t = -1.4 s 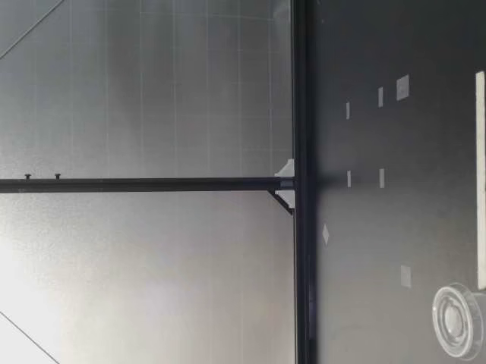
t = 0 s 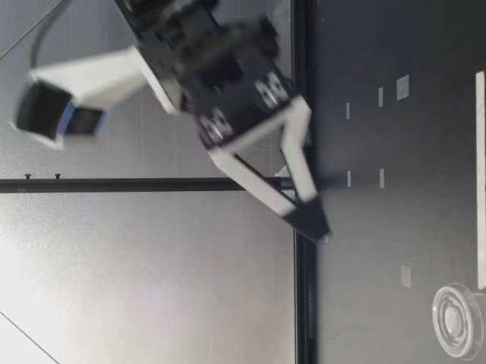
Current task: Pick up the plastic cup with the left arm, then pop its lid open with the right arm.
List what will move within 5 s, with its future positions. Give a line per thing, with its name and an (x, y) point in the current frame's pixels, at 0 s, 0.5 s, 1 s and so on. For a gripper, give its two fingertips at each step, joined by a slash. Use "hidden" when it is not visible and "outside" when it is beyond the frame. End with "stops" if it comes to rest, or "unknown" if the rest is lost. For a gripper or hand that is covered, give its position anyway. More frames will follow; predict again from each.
clear plastic cup: (465, 322) (465, 322) (465, 322) (465, 322) (465, 322) (462, 315) (463, 314) (465, 315) (459, 319) (349, 295) (251, 253)
clear plastic lid: (456, 322) (456, 322) (456, 322) (456, 322) (456, 322) (453, 311) (456, 305) (460, 302) (454, 305) (341, 285) (240, 244)
left gripper: outside outside outside (484, 355)/(460, 345) (484, 342)/(458, 335) (484, 336)/(462, 326) (484, 331)/(464, 320) (484, 326)/(466, 315) (484, 326)/(461, 316) (383, 298)/(357, 292) (287, 249)/(265, 249)
right gripper: (323, 240)/(322, 236) (369, 283)/(363, 276) (405, 294)/(392, 284) (422, 305)/(407, 291) (430, 307)/(416, 293) (459, 289)/(443, 280) (467, 285)/(451, 277) (469, 284)/(454, 277) (455, 284)/(442, 277) (372, 218)/(373, 210) (252, 187)/(299, 185)

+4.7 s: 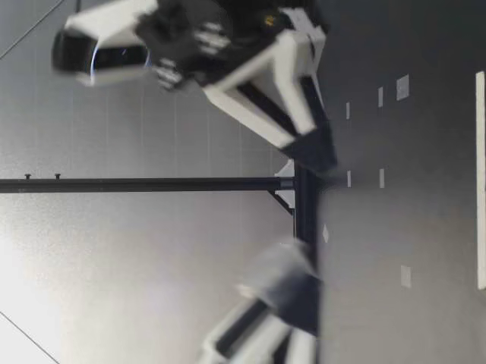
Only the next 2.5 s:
clear plastic cup: (279, 278) (232, 237) (228, 244) (220, 255) (210, 268) (208, 271)
clear plastic lid: (268, 268) (221, 228) (182, 265) (165, 297) (162, 327) (161, 333)
left gripper: (316, 278)/(291, 275) (267, 230)/(248, 232) (265, 230)/(245, 237) (254, 237)/(240, 241) (237, 249)/(232, 244) (234, 252)/(231, 244)
right gripper: (323, 174)/(333, 165) (204, 196)/(277, 198) (112, 187)/(189, 204) (76, 161)/(132, 183) (78, 123)/(96, 144) (91, 120)/(102, 139)

